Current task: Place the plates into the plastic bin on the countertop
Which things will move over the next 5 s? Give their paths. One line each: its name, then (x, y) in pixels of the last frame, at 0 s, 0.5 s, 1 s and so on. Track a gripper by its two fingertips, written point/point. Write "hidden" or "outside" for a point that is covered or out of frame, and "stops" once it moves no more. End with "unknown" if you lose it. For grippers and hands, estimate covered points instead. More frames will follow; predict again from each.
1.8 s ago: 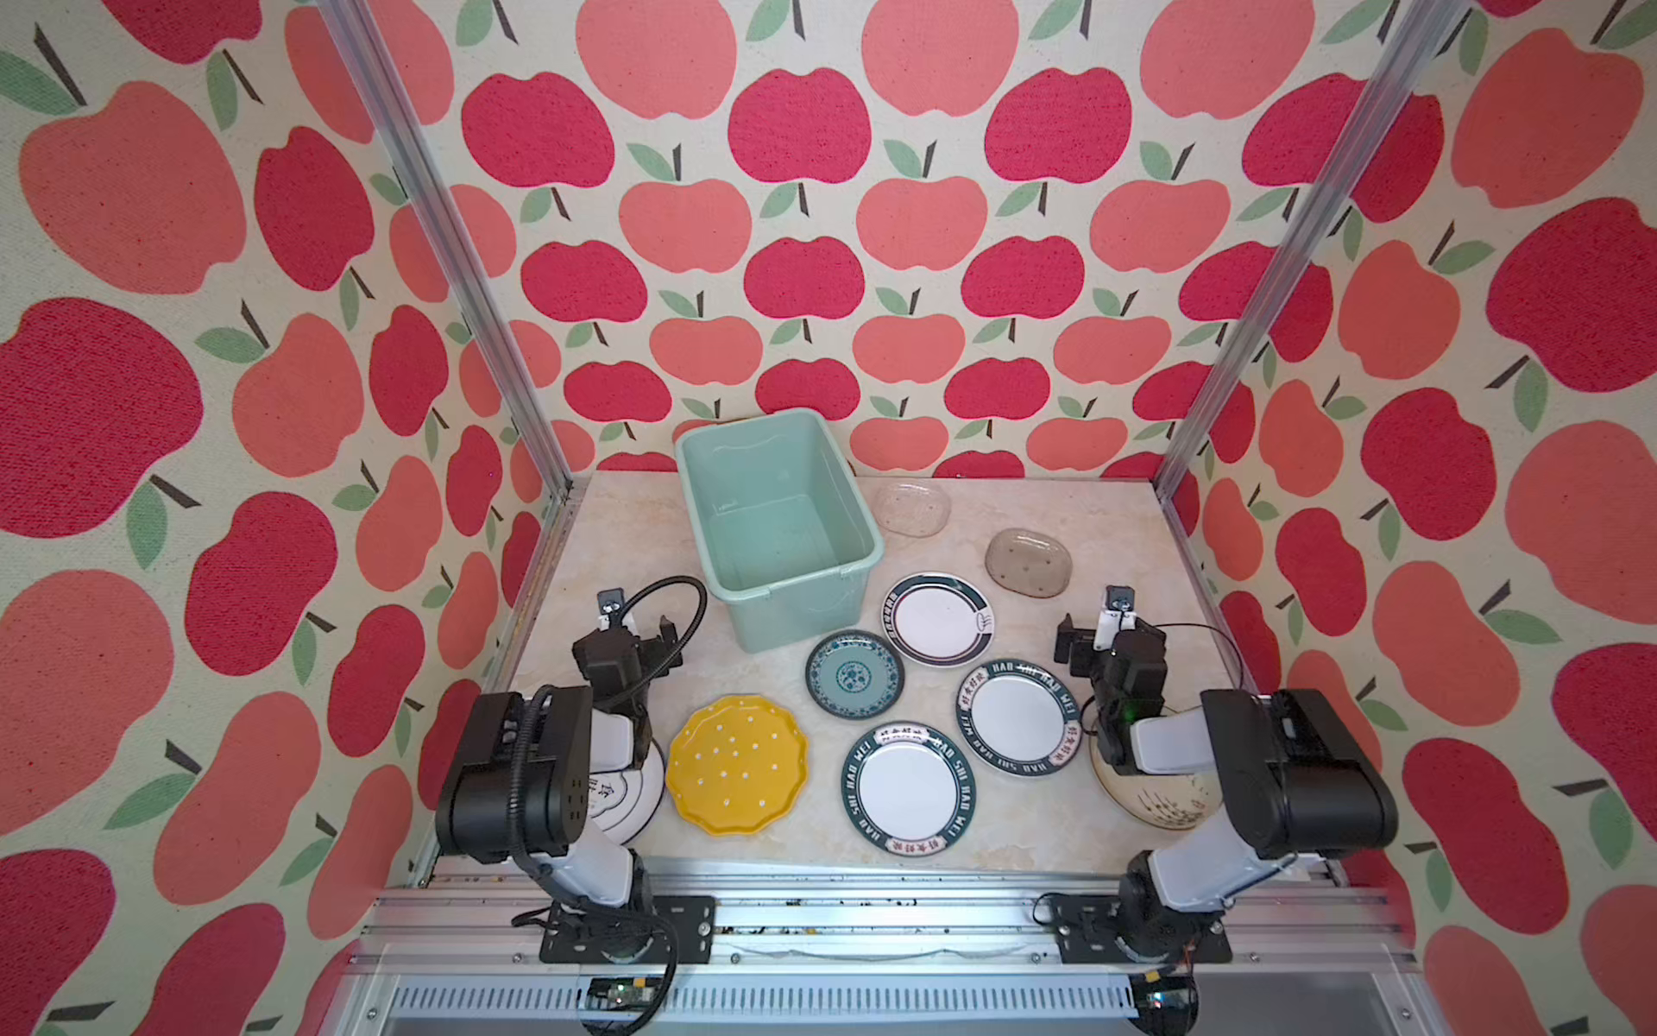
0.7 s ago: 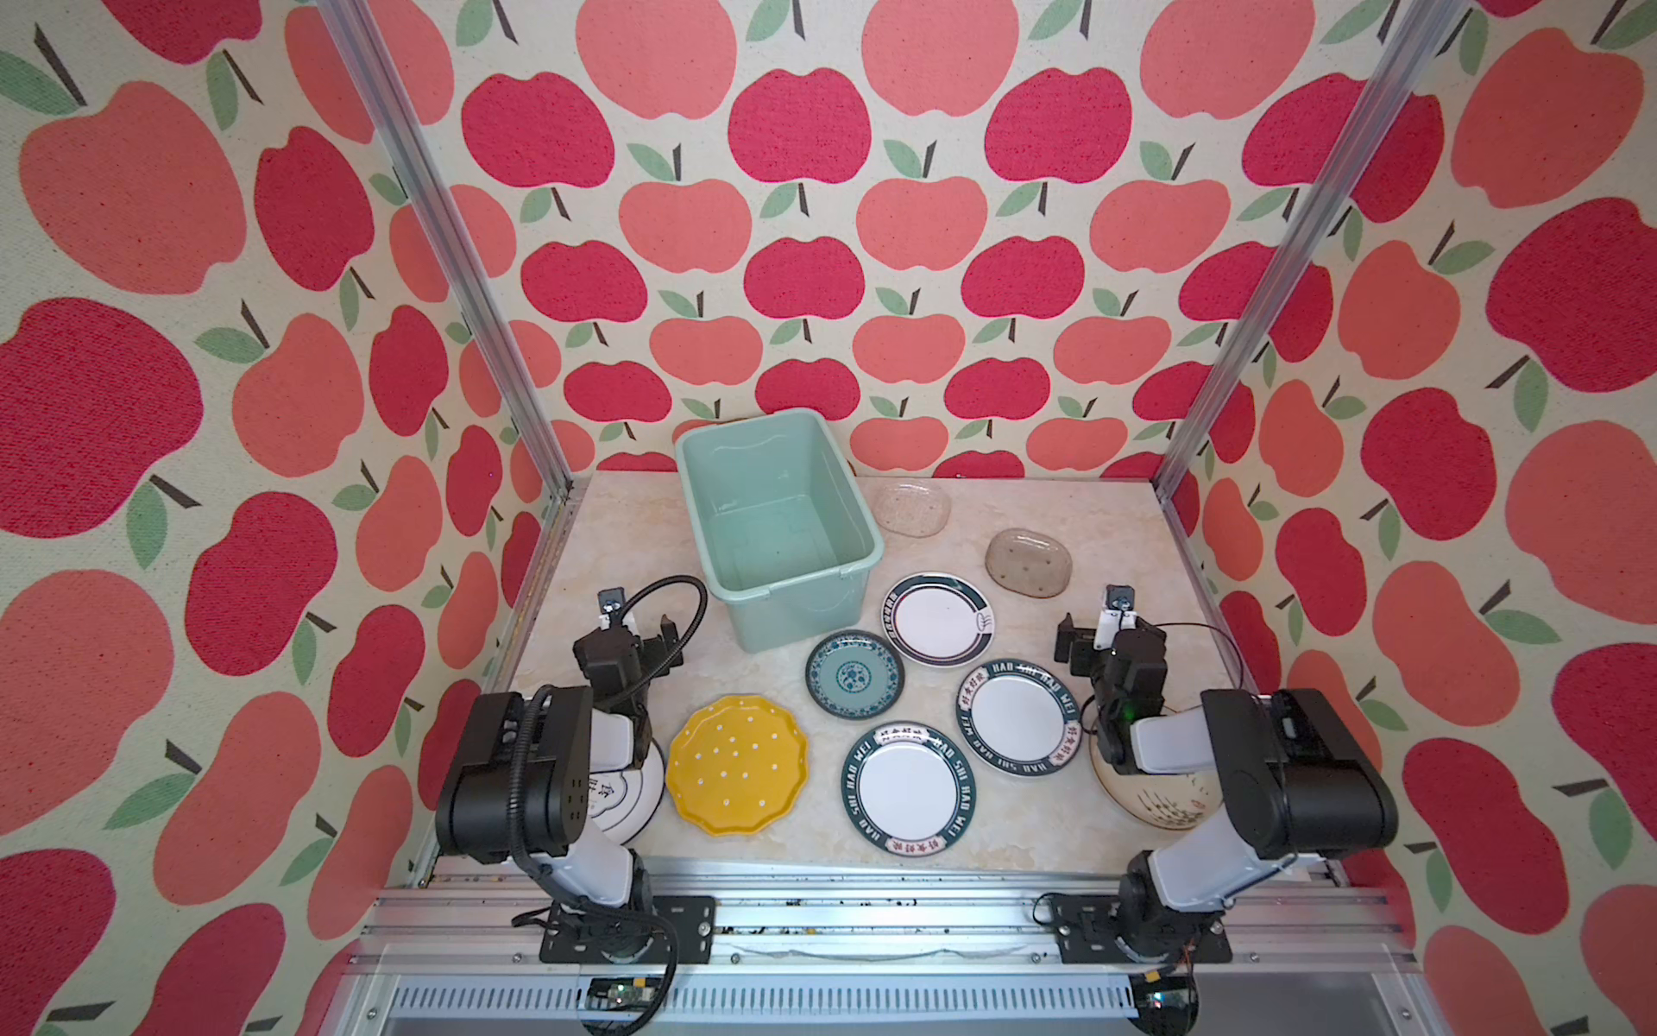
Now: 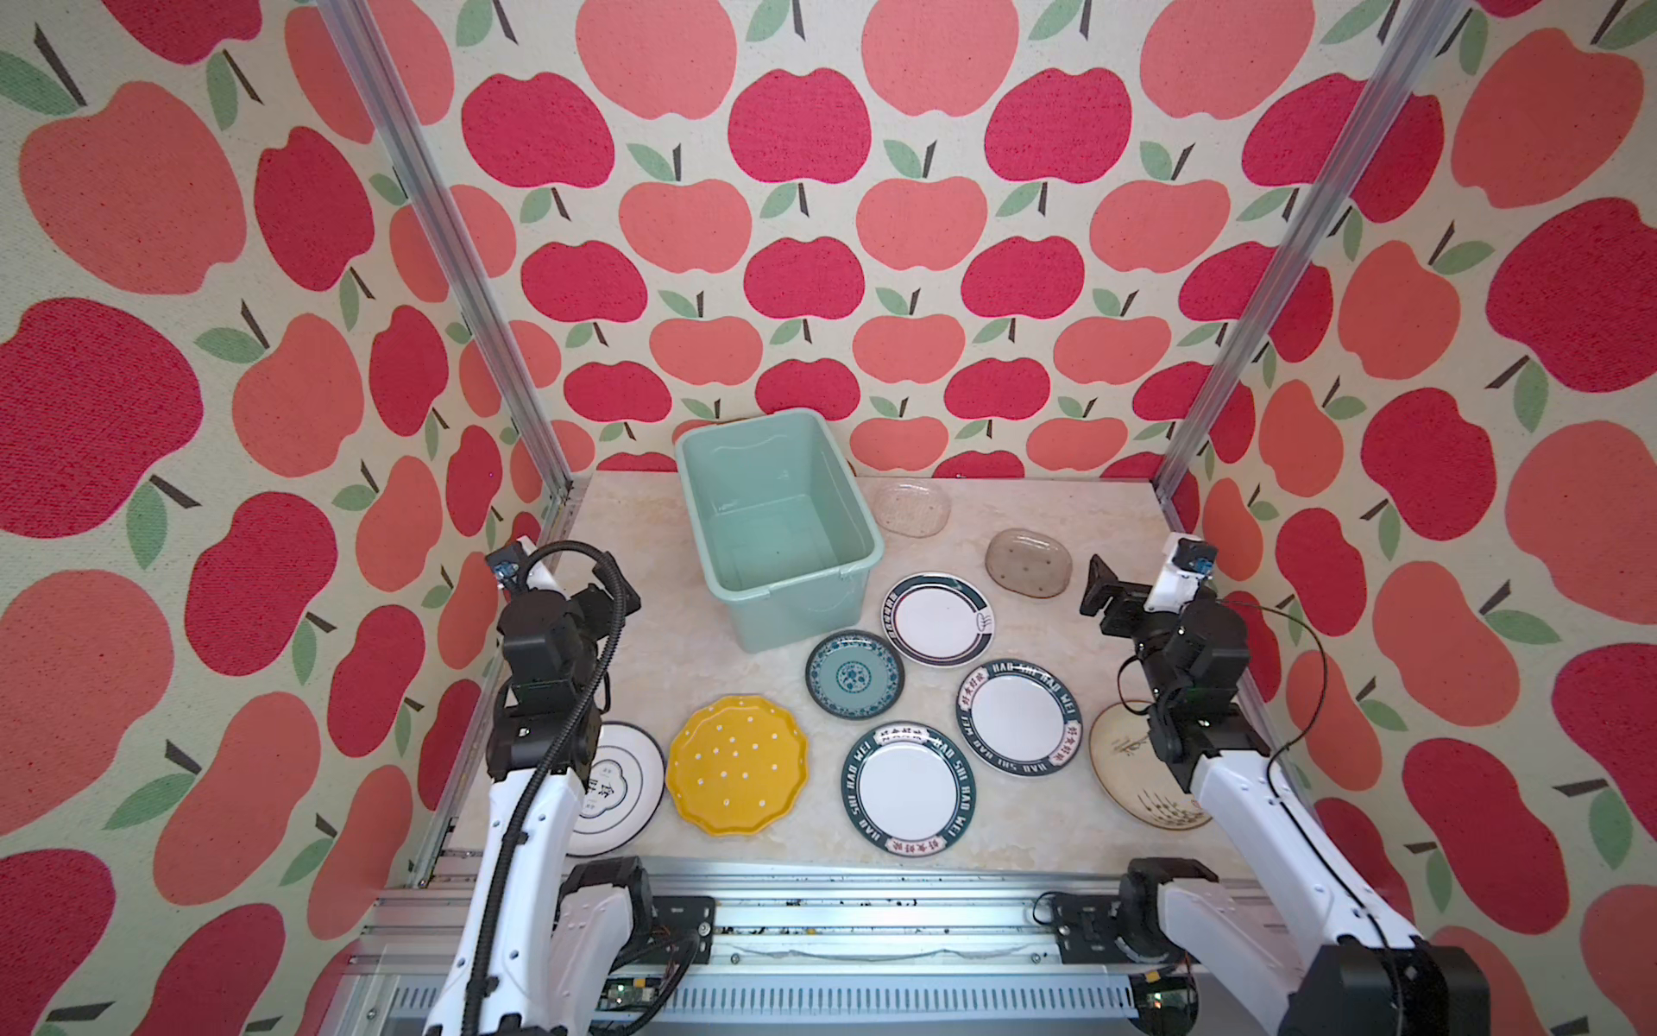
yellow dotted plate: (735, 761) (735, 761) (735, 761) (735, 761) (736, 761) (737, 761) (738, 761) (738, 755) (739, 739) (744, 722) (752, 714)
left gripper: (546, 557)/(611, 554) (652, 642)/(684, 629) (681, 756)/(707, 712) (684, 777)/(710, 730) (687, 788)/(713, 740) (693, 781)/(719, 734) (698, 778)/(722, 737) (703, 771)/(727, 736) (709, 759)/(731, 730) (717, 747)/(737, 722) (724, 741)/(741, 714)
right gripper: (1093, 557)/(1155, 562) (976, 598)/(1002, 635) (865, 676)/(860, 710) (828, 676)/(817, 715) (801, 677)/(785, 719) (792, 683)/(774, 726) (785, 688)/(767, 730) (787, 689)/(768, 724) (786, 687)/(768, 714) (783, 690)/(767, 710) (788, 705)/(776, 724)

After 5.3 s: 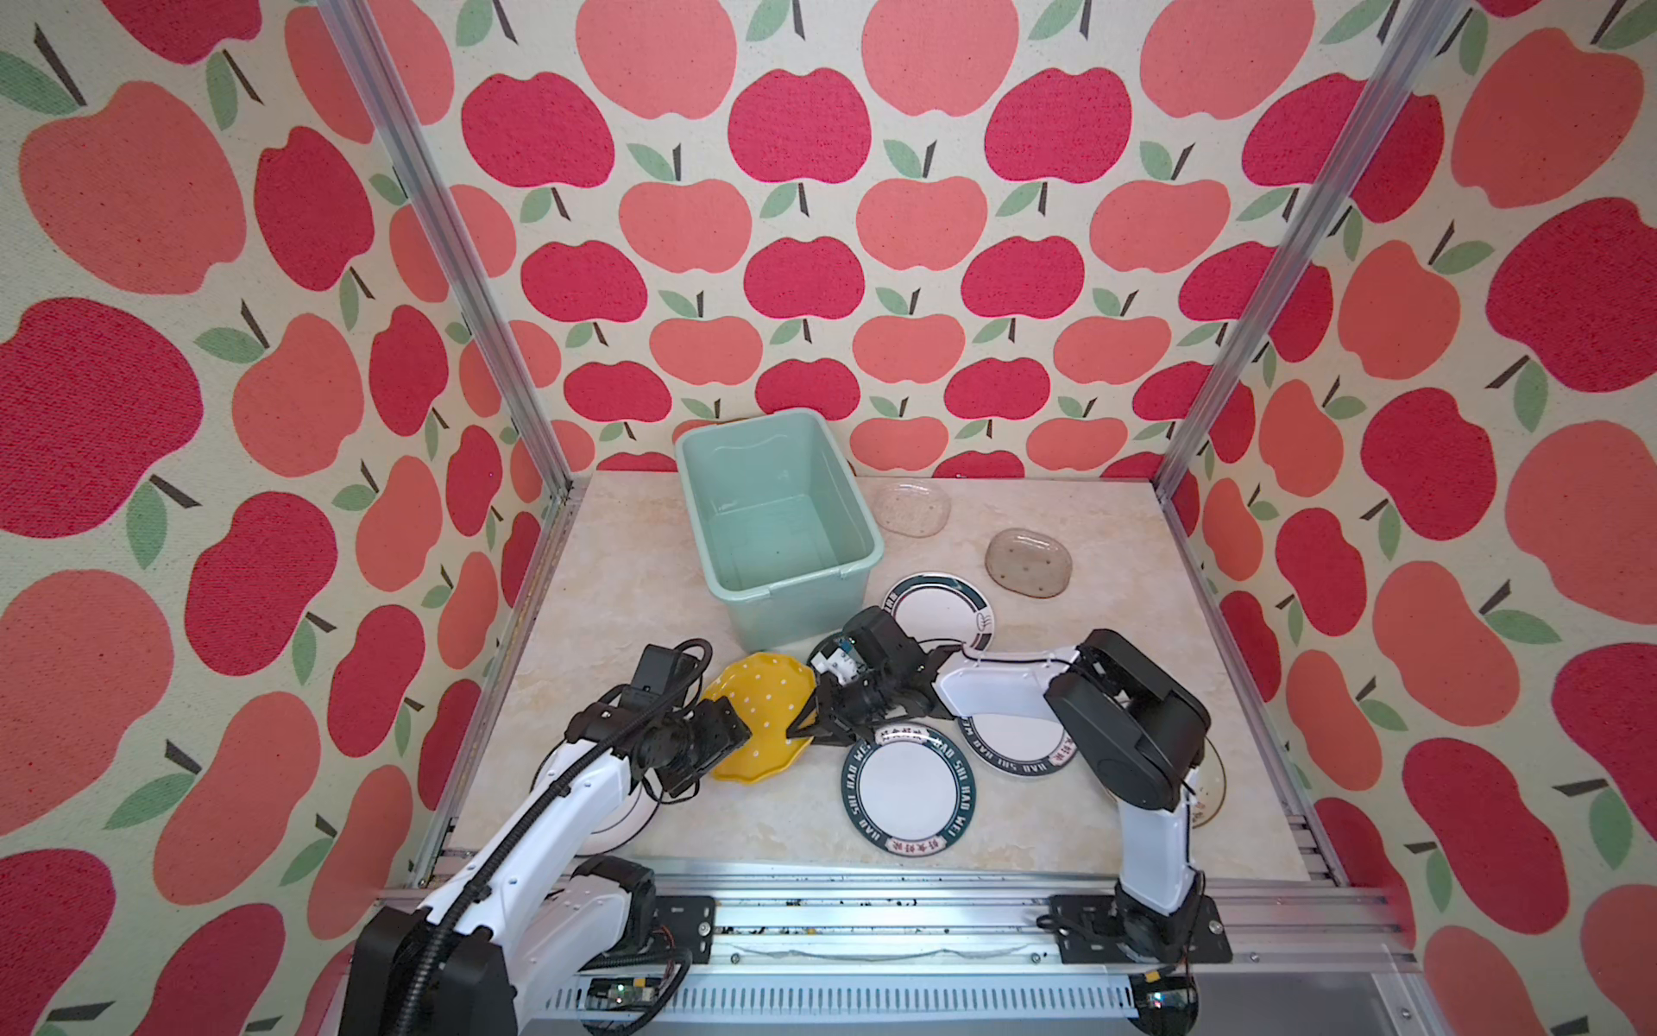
yellow dotted plate: (759, 717) (789, 722) (833, 673) (849, 568) (856, 506) (851, 497) (838, 498) (798, 512) (768, 537) (744, 564) (725, 575)
green plastic bin: (779, 528) (779, 528) (779, 528) (779, 528) (778, 529) (765, 535) (740, 553) (735, 570) stops
left gripper: (722, 741)/(738, 710) (707, 673)/(713, 631) (697, 602)/(697, 561) (691, 570)/(696, 532) (704, 571)/(724, 539) (697, 583)/(715, 561) (679, 618)/(696, 601) (669, 637)/(695, 612) (662, 630)/(678, 593) (660, 615)/(660, 565) (673, 635)/(673, 580)
right gripper: (798, 717)/(787, 738) (831, 720)/(821, 740) (880, 676)/(870, 696) (893, 576)/(886, 594) (892, 516)/(884, 531) (887, 509)/(879, 523) (875, 508)/(867, 523) (836, 521)/(828, 536) (803, 541)/(796, 558) (775, 565)/(770, 583) (753, 578)/(748, 596)

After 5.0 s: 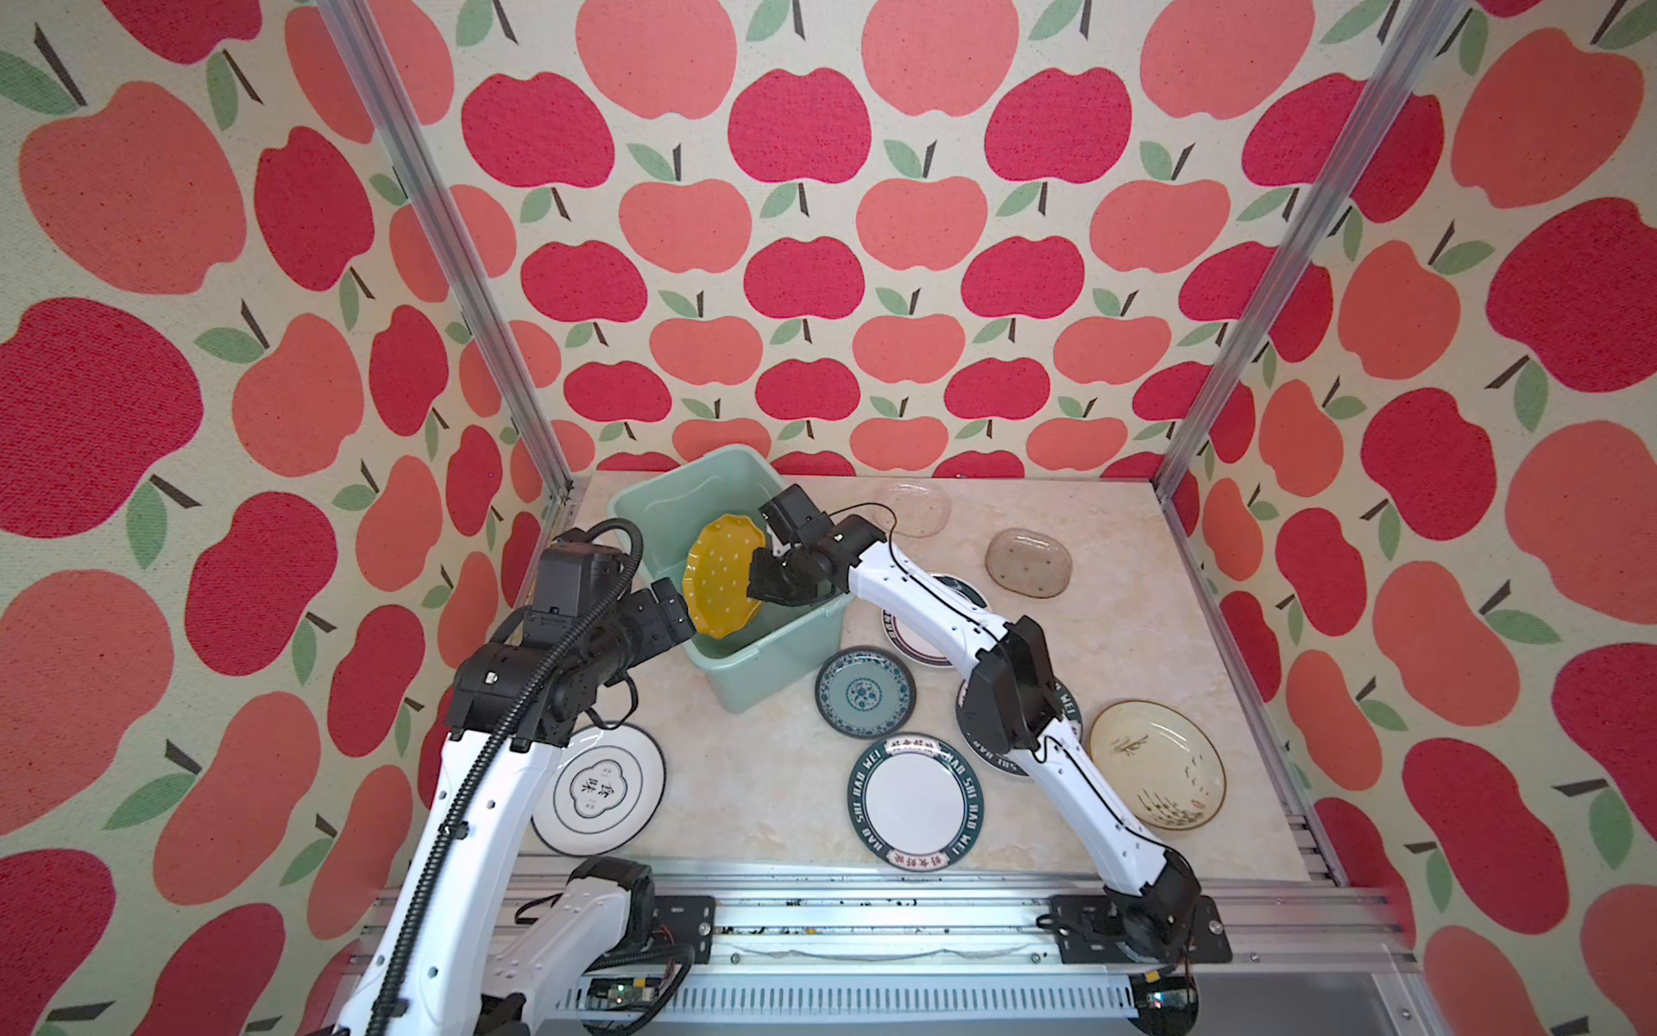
left gripper: (673, 635)/(673, 580) (669, 632)/(669, 580) (668, 634)/(668, 582) (663, 636)/(660, 584) (654, 639)/(647, 585) (628, 631)/(612, 575) (616, 653)/(598, 599) (600, 704)/(591, 654) (576, 737)/(592, 687) (559, 736)/(590, 688) (551, 735)/(585, 683)
right gripper: (753, 578)/(748, 596) (749, 578)/(742, 596) (743, 571)/(735, 599) (740, 565)/(734, 603) (738, 563)/(737, 605) (734, 523)/(754, 560) (750, 577)/(782, 617) (753, 665)/(785, 707) (734, 720)/(763, 758) (706, 746)/(734, 781) (681, 766)/(708, 799)

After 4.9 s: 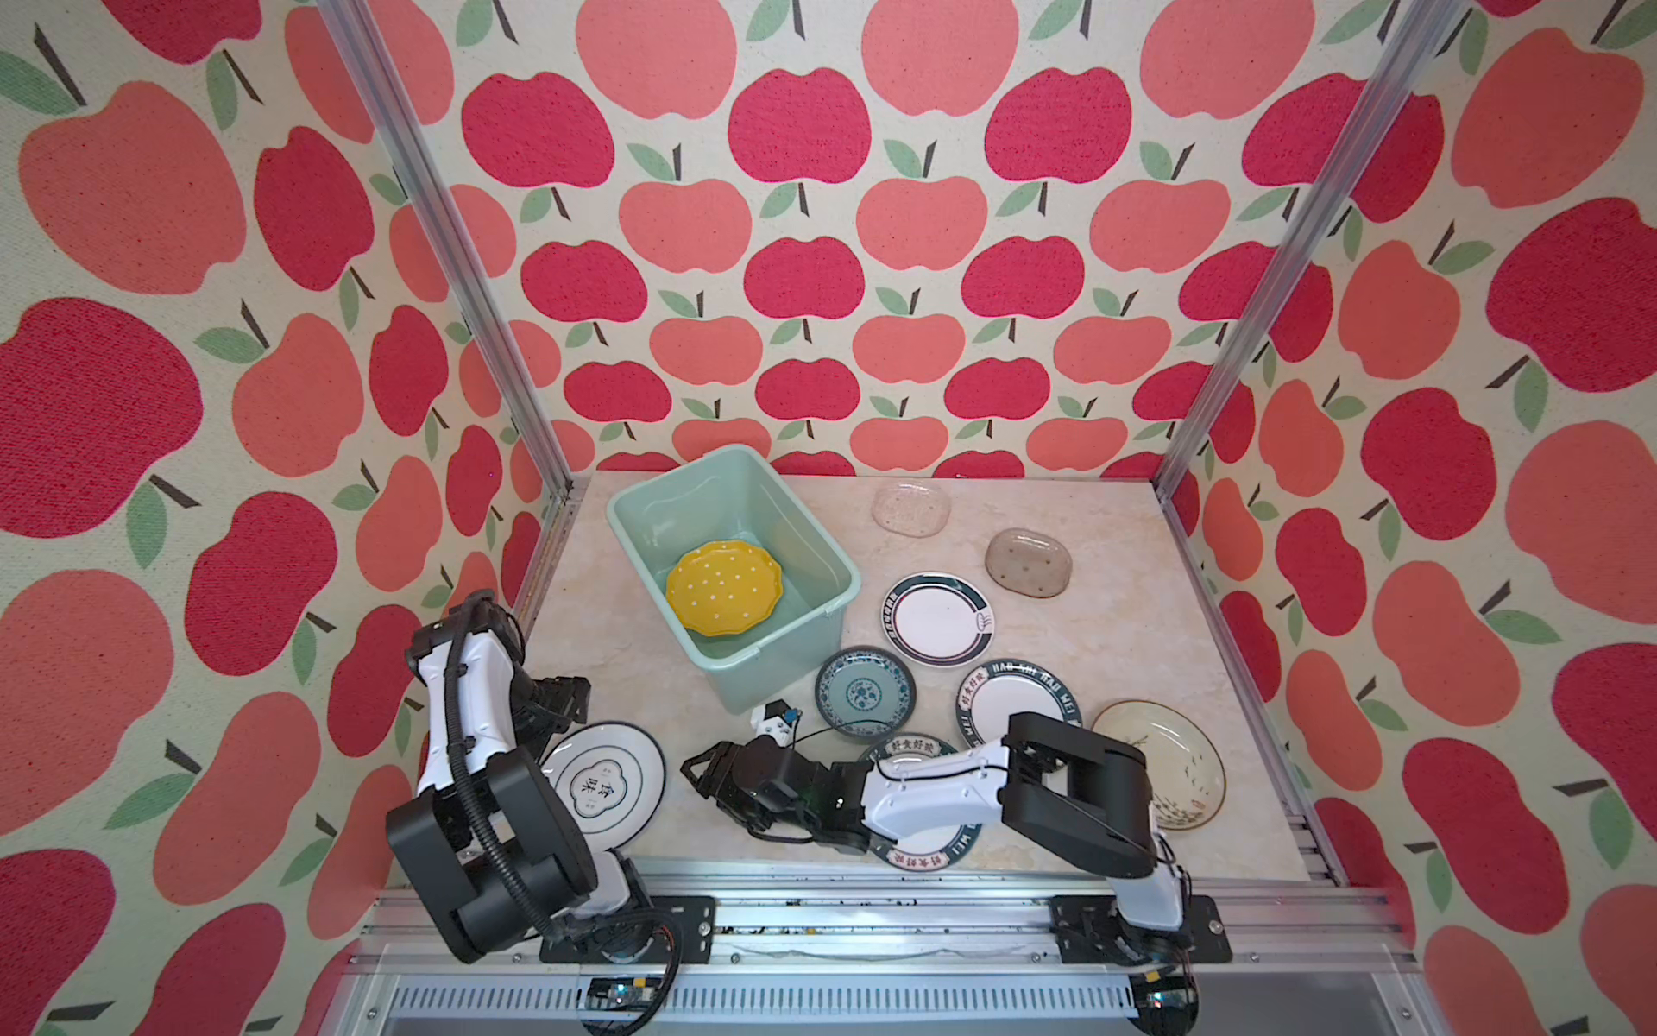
white plate with thin black rings: (598, 787) (597, 787) (596, 787) (596, 787) (603, 780) (611, 773) (612, 766) (600, 759) (589, 751) (614, 688) (704, 552)
left gripper: (551, 730)/(585, 684) (551, 753)/(585, 682) (550, 775)/(585, 680) (549, 798)/(585, 679) (548, 789)/(588, 667) (547, 780)/(591, 655) (543, 761)/(591, 635) (536, 726)/(585, 603) (537, 704)/(592, 578) (565, 660)/(626, 539) (667, 566)/(695, 502)
right gripper: (684, 764)/(712, 798) (672, 773)/(690, 802) (661, 781)/(669, 806) (650, 790)/(647, 811) (657, 786)/(654, 805) (664, 782)/(661, 799) (666, 776)/(663, 792) (660, 767)/(657, 783) (657, 758)/(655, 774) (681, 699)/(681, 715) (759, 579)/(757, 594)

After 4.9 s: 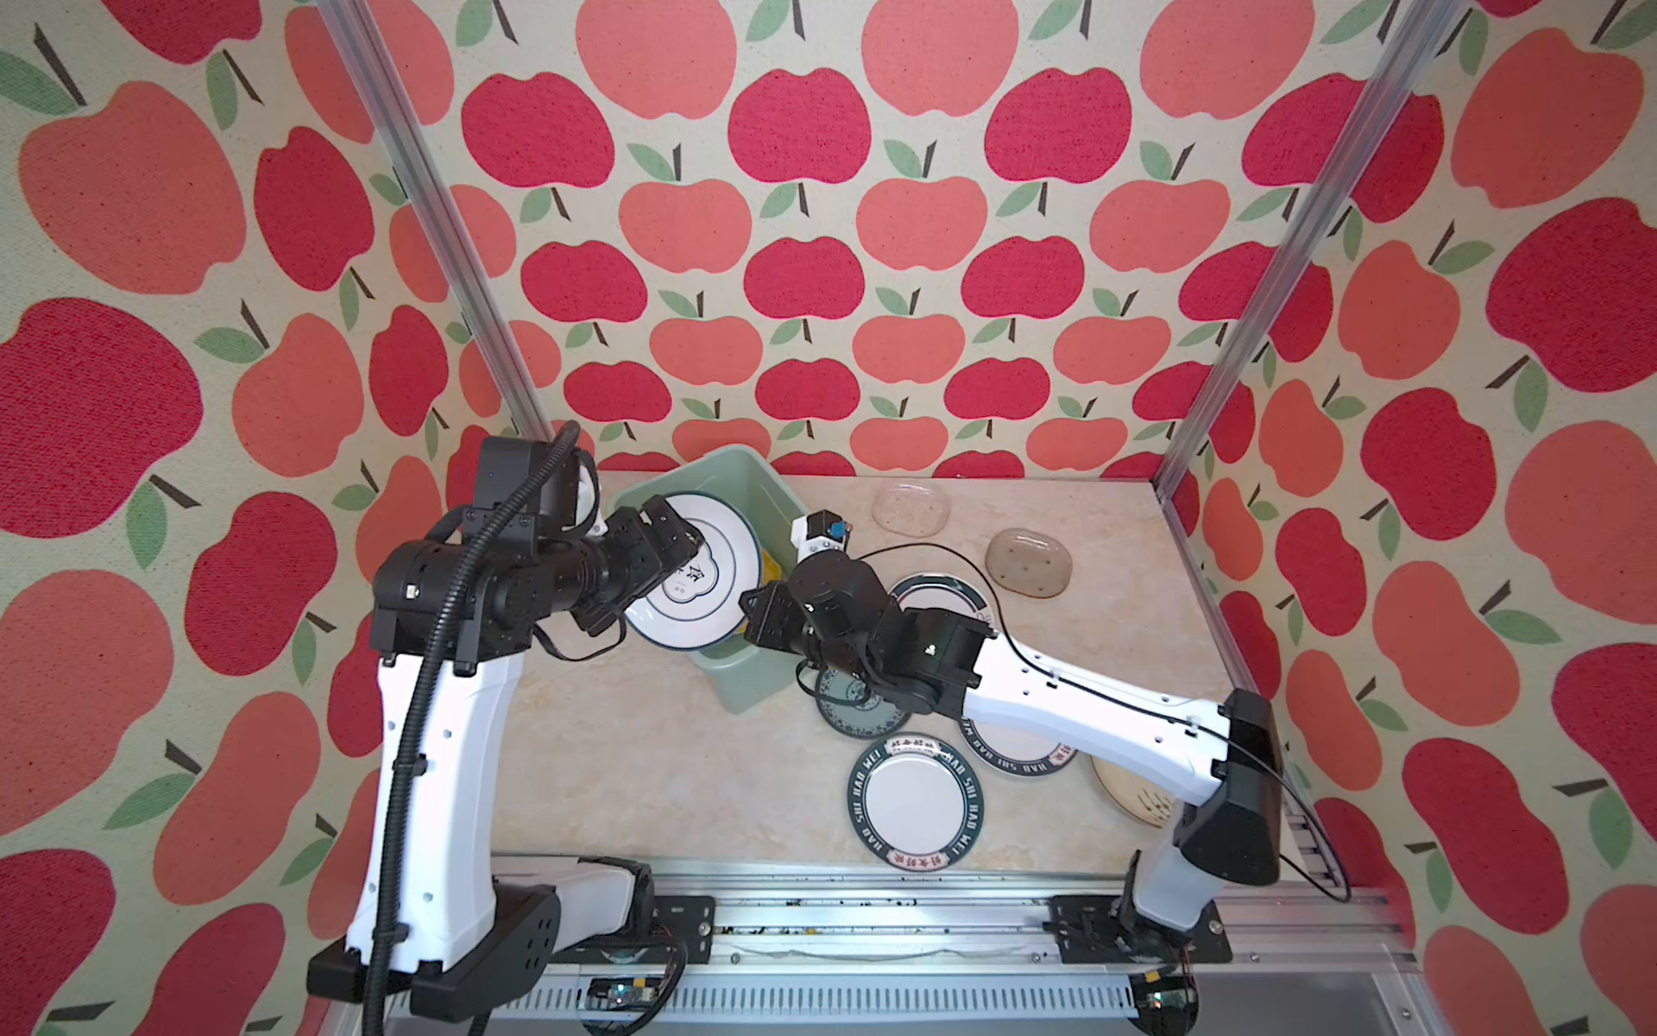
white plate with thin black rings: (689, 570) (746, 501) (724, 512) (719, 533) (714, 553) (709, 570) (709, 572) (722, 579) stops
left gripper: (650, 575)/(684, 510) (720, 541)/(726, 482) (720, 554)/(717, 497) (719, 565)/(714, 507) (718, 576)/(711, 517) (717, 585)/(709, 526) (715, 585)/(709, 526) (692, 591)/(680, 528) (678, 596)/(669, 531) (733, 562)/(728, 502) (854, 544)/(844, 482)
right gripper: (746, 596)/(746, 611) (789, 528)/(784, 543) (754, 531)/(749, 545) (746, 547)/(740, 561) (737, 563)/(732, 577) (730, 574)/(725, 591) (728, 568)/(725, 593) (712, 531)/(723, 560) (738, 496)/(760, 535) (937, 495)/(968, 536) (1030, 554)/(1074, 593)

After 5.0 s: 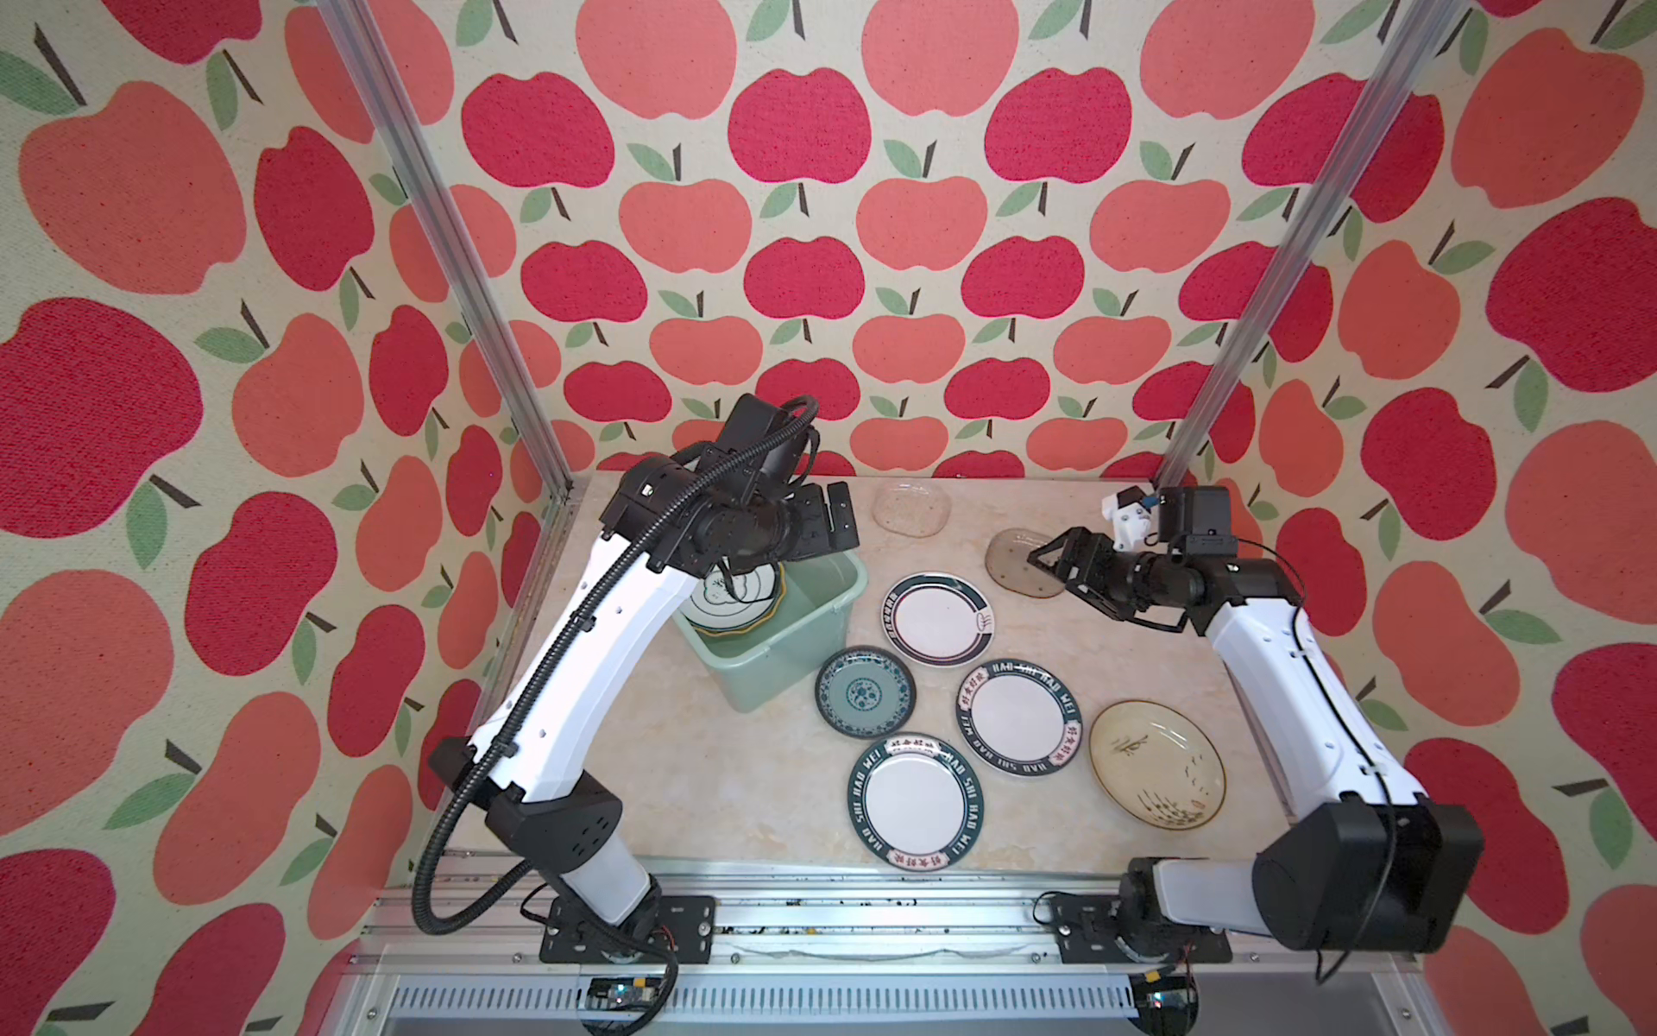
white plate with green and red rim: (937, 619) (937, 619) (937, 619) (937, 619) (936, 619) (920, 598) (896, 562) (872, 527) (810, 518) (748, 510) (751, 546)
left gripper: (854, 544)/(844, 482) (904, 567)/(911, 508) (916, 567)/(928, 510) (919, 569)/(932, 510) (919, 567)/(930, 509) (895, 562)/(903, 507) (856, 556)/(859, 505) (816, 551)/(815, 503) (766, 552)/(756, 505) (699, 583)/(684, 526) (696, 593)/(681, 536)
right gripper: (1030, 554)/(1074, 593) (1018, 565)/(1069, 603) (1011, 575)/(1053, 614) (993, 599)/(1023, 630) (981, 616)/(996, 634) (967, 597)/(975, 610) (948, 560)/(955, 574) (929, 522)/(935, 538) (867, 510)/(873, 523) (800, 500)/(798, 515) (784, 534)/(779, 552)

